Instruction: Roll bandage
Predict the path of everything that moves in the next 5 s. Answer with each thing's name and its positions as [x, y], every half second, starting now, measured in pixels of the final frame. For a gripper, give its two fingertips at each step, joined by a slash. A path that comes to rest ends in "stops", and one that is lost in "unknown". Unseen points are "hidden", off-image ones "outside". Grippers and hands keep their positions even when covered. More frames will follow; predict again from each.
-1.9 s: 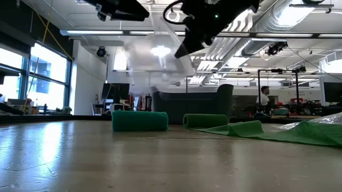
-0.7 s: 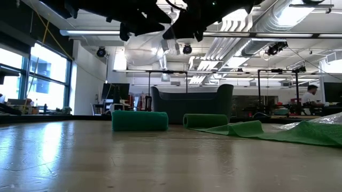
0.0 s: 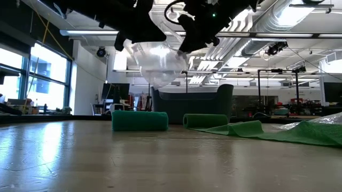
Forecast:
clear zip bag: [160, 55] [148, 62] [90, 72] [82, 87] [90, 91] [105, 82] [119, 73] [127, 69] [126, 73] [129, 76] [132, 79]
teal bandage roll: [140, 121] [140, 121] [140, 121] [140, 121] [135, 119] [145, 78] [155, 37] [162, 23] [164, 44] [164, 53] [164, 62]
robot's left gripper: [165, 37]/[165, 37] [151, 49]/[151, 49] [105, 61]/[105, 61] [100, 79]/[100, 79] [108, 84]/[108, 84] [123, 78]/[123, 78] [138, 65]/[138, 65] [145, 56]/[145, 56] [144, 53]/[144, 53] [149, 45]/[149, 45] [151, 51]/[151, 51]
robot's right gripper: [180, 54]/[180, 54] [166, 60]/[167, 60] [158, 35]/[155, 40] [160, 105]/[155, 104] [158, 121]/[154, 121] [176, 89]/[176, 89] [183, 56]/[183, 56] [178, 15]/[178, 15] [182, 48]/[182, 48] [191, 60]/[191, 60] [180, 65]/[180, 65]

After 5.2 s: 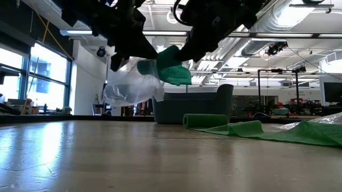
clear zip bag: [134, 80] [137, 80] [133, 85] [132, 89] [135, 91] [138, 93] [136, 95] [146, 103] [171, 94] [186, 82] [191, 79]
teal bandage roll: [164, 65] [152, 71] [139, 85] [133, 96] [133, 101] [133, 107] [134, 108] [145, 111] [167, 100] [180, 91] [183, 88]
robot's left gripper: [156, 58]/[156, 58] [159, 58]/[159, 58] [156, 62]/[156, 62] [144, 54]/[144, 54] [139, 69]/[139, 69] [139, 67]/[139, 67] [139, 67]/[139, 67] [124, 73]/[125, 68] [139, 52]/[138, 49] [147, 55]/[148, 49] [154, 60]/[156, 55]
robot's right gripper: [176, 60]/[176, 60] [155, 65]/[155, 65] [164, 55]/[164, 63] [188, 34]/[178, 41] [166, 59]/[160, 57] [155, 71]/[150, 64] [155, 61]/[148, 56] [167, 83]/[167, 83] [187, 59]/[187, 59] [208, 44]/[208, 44] [208, 45]/[208, 45]

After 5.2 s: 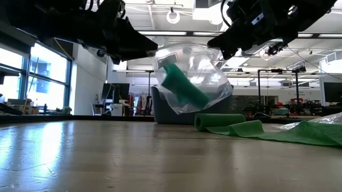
clear zip bag: [192, 78] [181, 75] [171, 72] [163, 67] [169, 56] [175, 45] [175, 35] [175, 46] [176, 50] [176, 52] [177, 53]
teal bandage roll: [184, 86] [173, 82] [161, 78] [153, 73] [159, 64] [166, 55] [170, 46] [172, 60] [172, 66] [171, 70] [172, 71]
robot's left gripper: [155, 53]/[157, 48] [153, 54]/[153, 54] [133, 45]/[133, 45] [142, 33]/[142, 33] [132, 45]/[133, 43] [135, 66]/[139, 60] [147, 55]/[149, 46] [140, 73]/[140, 73] [113, 81]/[113, 80] [134, 16]/[133, 6] [158, 14]/[159, 8]
robot's right gripper: [208, 45]/[208, 45] [207, 45]/[207, 45] [193, 35]/[191, 41] [171, 54]/[168, 56] [179, 56]/[179, 56] [187, 35]/[187, 35] [185, 20]/[185, 20] [189, 28]/[189, 28] [191, 30]/[191, 30] [190, 33]/[190, 33] [190, 33]/[190, 33]

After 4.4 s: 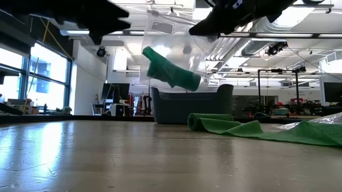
clear zip bag: [176, 52] [177, 53] [177, 54] [178, 54] [174, 60] [170, 65] [166, 71] stops
teal bandage roll: [171, 69] [172, 70] [172, 71] [173, 73] [168, 78] [163, 84] [158, 89] [161, 89] [159, 90] stops
robot's left gripper: [130, 26]/[129, 17] [155, 14]/[156, 7] [154, 13]/[154, 11] [152, 14]/[153, 13] [153, 12]/[153, 12] [149, 25]/[149, 25] [148, 27]/[148, 27] [148, 27]/[148, 27] [148, 26]/[148, 26] [145, 24]/[145, 24] [142, 22]/[142, 22]
robot's right gripper: [190, 32]/[190, 32] [190, 33]/[190, 33] [191, 35]/[191, 35] [191, 35]/[191, 35] [191, 37]/[190, 37] [182, 17]/[180, 23] [194, 40]/[192, 42] [160, 18]/[160, 25] [146, 26]/[146, 29] [153, 31]/[153, 32] [167, 36]/[167, 37]

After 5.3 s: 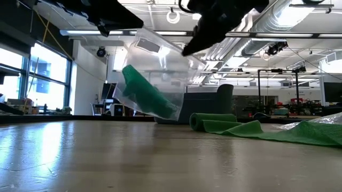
clear zip bag: [157, 75] [158, 74] [160, 71] [166, 71] [185, 73] [208, 81] [217, 93] [221, 92] [221, 93] [219, 95] [216, 97]
teal bandage roll: [148, 93] [148, 92] [151, 89] [158, 89] [180, 87] [202, 94] hidden [211, 92] hidden hidden hidden
robot's left gripper: [142, 23]/[142, 23] [142, 23]/[142, 23] [142, 22]/[142, 22] [144, 18]/[144, 18] [138, 32]/[140, 30] [137, 34]/[139, 32] [141, 33]/[143, 30] [141, 34]/[143, 31] [142, 37]/[145, 34] stops
robot's right gripper: [185, 56]/[185, 56] [210, 66]/[209, 66] [207, 51]/[203, 54] [179, 49]/[177, 51] [193, 48]/[194, 48] [213, 67]/[213, 67] [222, 76]/[223, 76] [238, 84]/[243, 85] [232, 82]/[236, 84] [225, 76]/[229, 80] [244, 79]/[248, 83]

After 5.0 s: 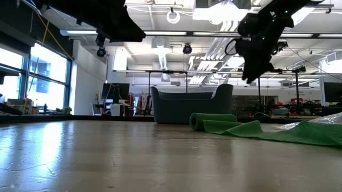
clear zip bag: [216, 97] [200, 97] [200, 97] [200, 97] [201, 98] [201, 97] [204, 98] stops
dark gray plastic bin: [191, 106] [178, 106] [176, 106] [176, 106] [176, 106] [176, 106] [178, 107] stops
robot's left gripper: [143, 38]/[145, 36] [143, 40]/[146, 37] [143, 40]/[146, 37] [143, 40]/[146, 37] [143, 41]/[145, 38] [148, 70]/[150, 69] [143, 101]/[147, 102] [142, 99]/[146, 100] [142, 94]/[145, 93] [166, 104]/[169, 101] [181, 123]/[182, 122]
robot's right gripper: [244, 79]/[248, 83] [220, 92]/[224, 94] [223, 90]/[227, 90] [223, 80]/[222, 84] [213, 92]/[216, 91] [216, 81]/[218, 81] [220, 67]/[220, 69] [225, 70]/[224, 71] [254, 92]/[247, 98] [244, 111]/[241, 117] [234, 112]/[230, 119]

